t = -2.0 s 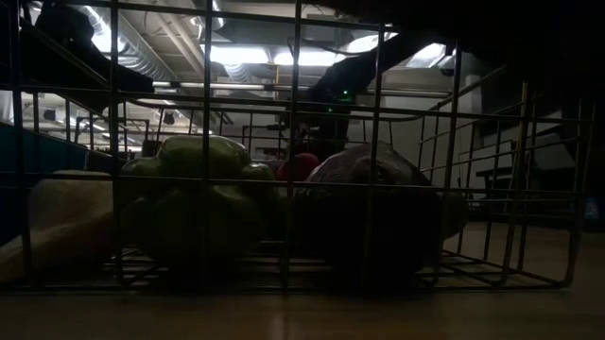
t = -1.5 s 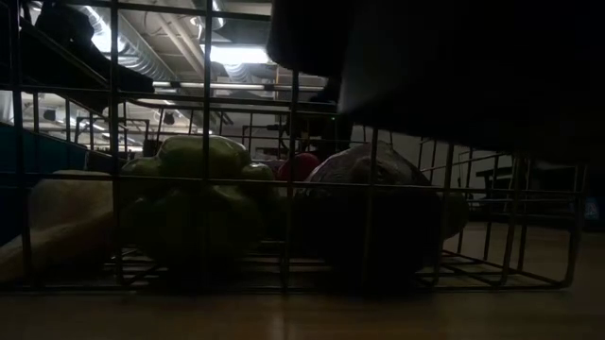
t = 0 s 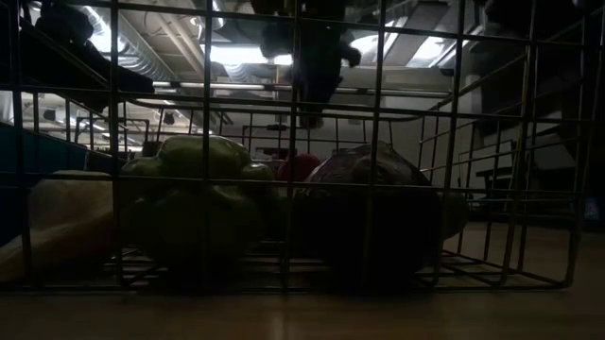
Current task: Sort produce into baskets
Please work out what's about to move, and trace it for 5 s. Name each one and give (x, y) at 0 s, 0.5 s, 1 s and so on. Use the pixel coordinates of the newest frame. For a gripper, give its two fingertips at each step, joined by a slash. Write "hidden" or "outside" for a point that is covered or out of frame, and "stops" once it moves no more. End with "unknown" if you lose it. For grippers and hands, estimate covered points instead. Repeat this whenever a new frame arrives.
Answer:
small pale green produce: (311, 118) (323, 65) (328, 23) (322, 62) (297, 223) (299, 231) hidden hidden hidden hidden hidden
wire basket: (288, 156) (288, 156) (288, 156) (288, 156) (288, 156) (290, 157) (297, 160) (304, 164) (307, 167) (304, 169) (302, 170)
green bell pepper: (197, 203) (197, 203) (197, 203) (197, 203) (197, 203) (201, 201) (223, 194) (244, 186) (257, 183) (256, 187) (255, 189)
purple cabbage: (368, 212) (368, 212) (368, 212) (368, 212) (372, 212) (388, 212) (447, 213) (506, 215) (540, 216) stops
robot's right gripper: (309, 122)/(306, 122) (312, 65)/(303, 68) (316, 0)/(301, 8) outside/(300, 12) (296, 52)/(277, 60) (301, 108)/(292, 122) (333, 149)/(326, 154) (359, 135)/(357, 137) (377, 130)/(374, 133) (394, 126)/(381, 138) (399, 78)/(386, 95)

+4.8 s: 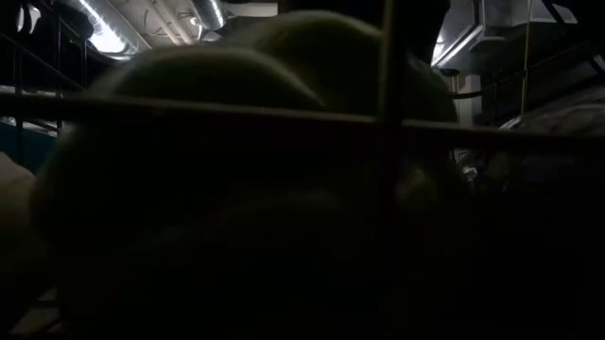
robot's right gripper: (409, 104)/(395, 119) (377, 15)/(364, 39) outside (508, 63)/(497, 72) (513, 53)/(504, 68) (495, 41)/(485, 54) (471, 87)/(468, 94) (468, 94)/(464, 101) stops

